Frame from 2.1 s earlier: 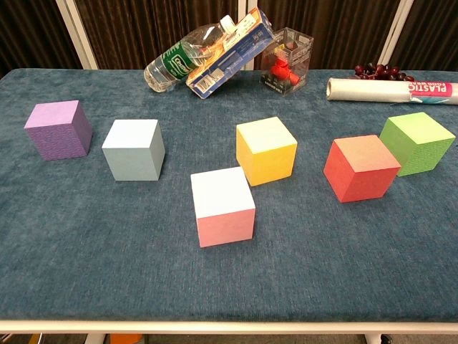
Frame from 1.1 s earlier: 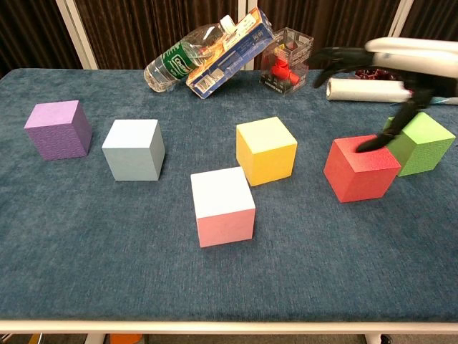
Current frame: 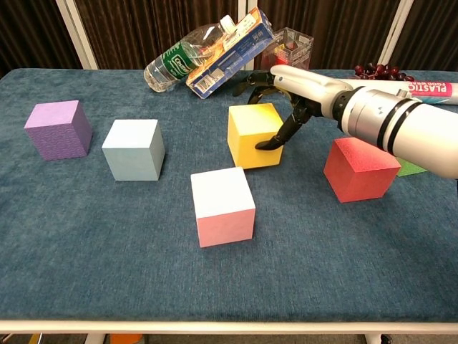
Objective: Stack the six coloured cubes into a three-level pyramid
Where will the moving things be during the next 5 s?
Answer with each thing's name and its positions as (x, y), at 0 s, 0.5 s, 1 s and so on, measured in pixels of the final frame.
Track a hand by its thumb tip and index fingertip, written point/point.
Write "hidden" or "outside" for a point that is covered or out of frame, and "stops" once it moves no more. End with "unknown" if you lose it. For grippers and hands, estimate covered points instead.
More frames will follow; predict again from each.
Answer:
yellow cube: (255, 135) (237, 139) (231, 138) stops
red cube: (361, 168) (361, 168) (361, 168) (361, 168) (361, 168) (361, 168) (361, 168) (361, 168) (352, 154) (312, 139) (289, 135)
right robot hand: (256, 147)/(234, 94) (234, 149)/(219, 99) (229, 148)/(217, 92) (242, 149)/(231, 88) (244, 154)/(235, 92) (286, 117)/(266, 43) (401, 176)/(350, 91) (391, 182)/(345, 123) (369, 170)/(344, 119) (324, 154)/(309, 107) (299, 150)/(286, 105)

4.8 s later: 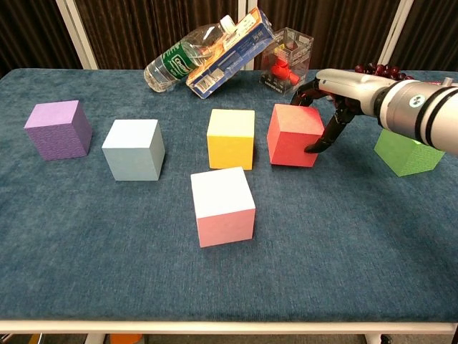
red cube: (296, 135) (280, 135) (274, 140) stops
left robot hand: outside outside outside outside outside outside outside outside (49, 156)/(91, 97) (82, 163)/(121, 107) (115, 164)/(147, 113)
right robot hand: (306, 150)/(291, 105) (288, 150)/(277, 107) (281, 153)/(270, 110) (278, 155)/(267, 110) (278, 156)/(267, 110) (276, 158)/(262, 111) (281, 152)/(267, 98) (369, 86)/(357, 30) outside outside outside

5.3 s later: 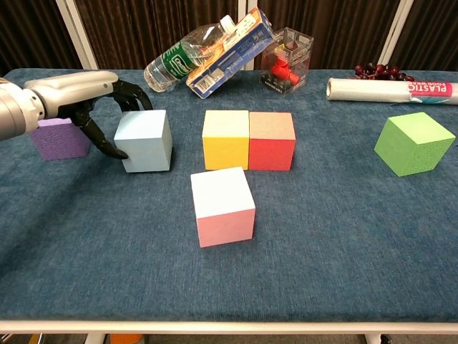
light blue cube: (145, 140) (165, 133) (177, 134) (183, 136) (188, 136) stops
left robot hand: (127, 157)/(151, 111) (148, 147)/(172, 103) (160, 148)/(187, 105) (167, 150)/(193, 107) (171, 150)/(198, 107) (171, 151)/(199, 108) (169, 151)/(202, 106) (164, 152)/(199, 104) (150, 148)/(187, 101) (156, 135)/(192, 89) (166, 128)/(202, 83)

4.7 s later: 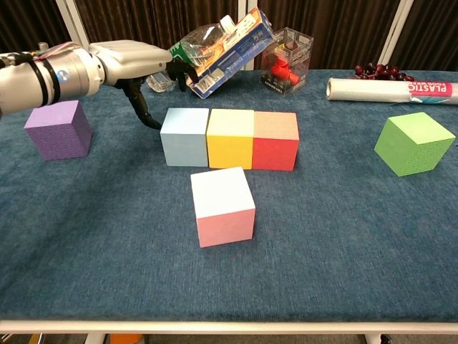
purple cube: (59, 130) (59, 130) (59, 130) (59, 130) (60, 130) (63, 129) (80, 116) (113, 91) (175, 85) (202, 92) (215, 97)
left robot hand: (162, 128)/(197, 82) (169, 128)/(206, 84) (133, 115)/(165, 64) (43, 119)/(62, 62) (39, 134)/(56, 82) (52, 140)/(64, 96) (71, 126)/(79, 88) (101, 102)/(112, 60) (162, 95)/(177, 51) (191, 102)/(204, 59) (206, 107)/(218, 65)

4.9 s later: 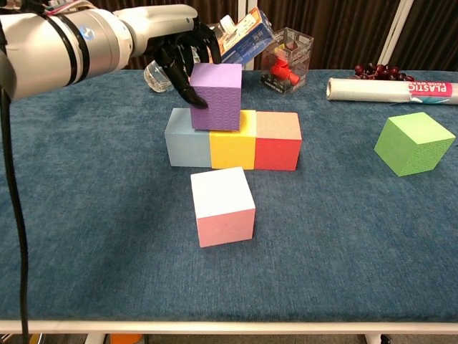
pink cube: (223, 206) (223, 206) (223, 206) (223, 206) (223, 206) (223, 206) (223, 206) (223, 206) (223, 206) (227, 197) (306, 126)
left robot hand: (207, 106)/(218, 64) (203, 109)/(215, 67) (201, 111)/(213, 69) (201, 113)/(217, 67) (200, 114)/(218, 66) (185, 104)/(210, 42) outside outside outside outside outside
right robot hand: outside outside outside outside outside outside (449, 163)/(390, 67) (381, 201)/(317, 105) (289, 233)/(231, 142) (251, 221)/(208, 144) (324, 147)/(293, 69)

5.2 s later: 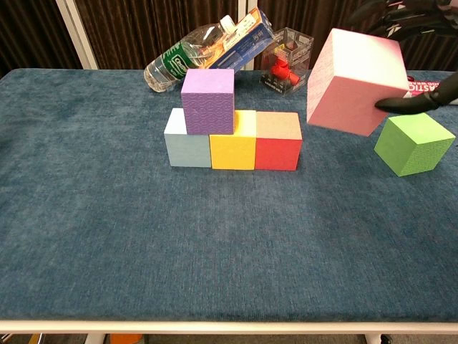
pink cube: (356, 82) (319, 77) (282, 85) (270, 95) (265, 99) (262, 101) stops
right robot hand: (376, 105)/(348, 21) (334, 87)/(309, 26) (294, 92)/(271, 34) (282, 102)/(258, 46) (276, 106)/(253, 49) (273, 108)/(250, 51) (271, 108)/(247, 52) (268, 108)/(245, 51) (270, 108)/(246, 51) (276, 112)/(250, 53) (274, 114)/(250, 54)

